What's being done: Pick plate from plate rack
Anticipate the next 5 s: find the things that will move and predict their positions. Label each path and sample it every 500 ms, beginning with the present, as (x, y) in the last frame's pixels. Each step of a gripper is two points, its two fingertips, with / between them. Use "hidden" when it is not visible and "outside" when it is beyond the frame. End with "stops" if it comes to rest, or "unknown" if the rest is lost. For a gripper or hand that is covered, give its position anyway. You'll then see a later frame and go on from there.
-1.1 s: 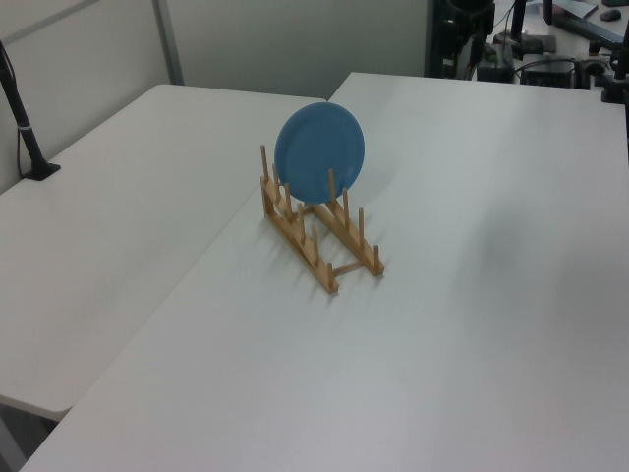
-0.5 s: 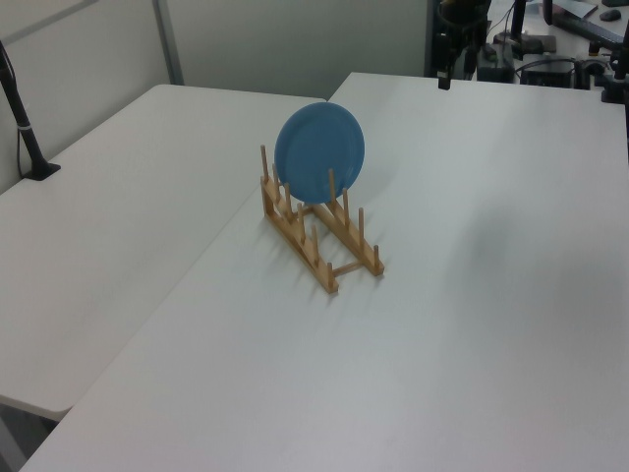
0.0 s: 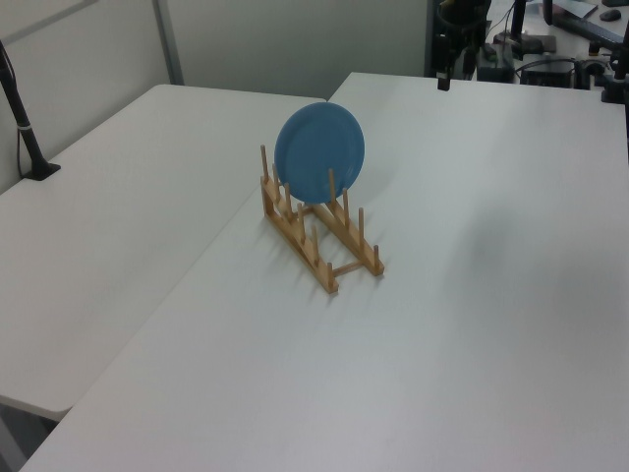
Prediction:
blue plate: (319, 152) (319, 152) (319, 152) (319, 152) (319, 152) (319, 152) (319, 152) (319, 152) (319, 152) (306, 148) (301, 130)
wooden plate rack: (317, 222) (317, 222) (317, 222) (317, 222) (317, 222) (317, 222) (317, 222) (317, 222) (317, 222) (276, 219) (276, 219)
gripper: (467, 74)/(444, 90) (466, 74)/(445, 90) (466, 75)/(445, 92) (454, 78)/(435, 94) (401, 52)/(385, 71) (348, 57)/(336, 85) (329, 76)/(319, 105) (325, 88)/(319, 114) (322, 105)/(320, 118) (320, 107)/(319, 110) (318, 93)/(317, 96)

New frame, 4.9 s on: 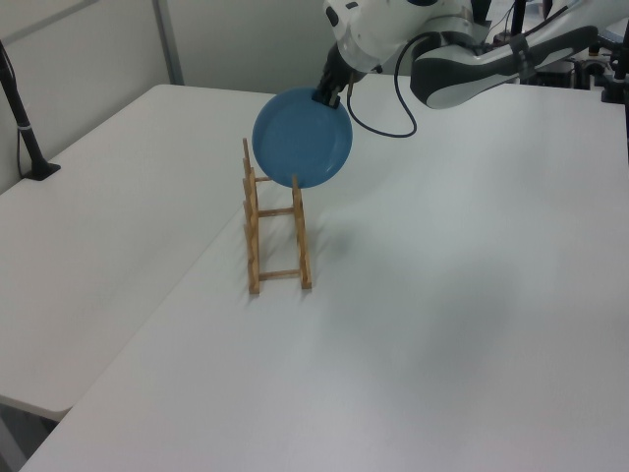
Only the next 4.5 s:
blue plate: (302, 138) (299, 100) (319, 60) (385, 111) (425, 148) (440, 172) (445, 182) stops
gripper: (318, 95)/(317, 98) (322, 62)/(321, 65) (350, 30)/(348, 32) (417, 89)/(415, 89) (445, 128)/(444, 128) (454, 154)/(453, 154) (460, 161)/(456, 164) (463, 133)/(451, 142) (456, 94)/(443, 109) (453, 92)/(442, 108)

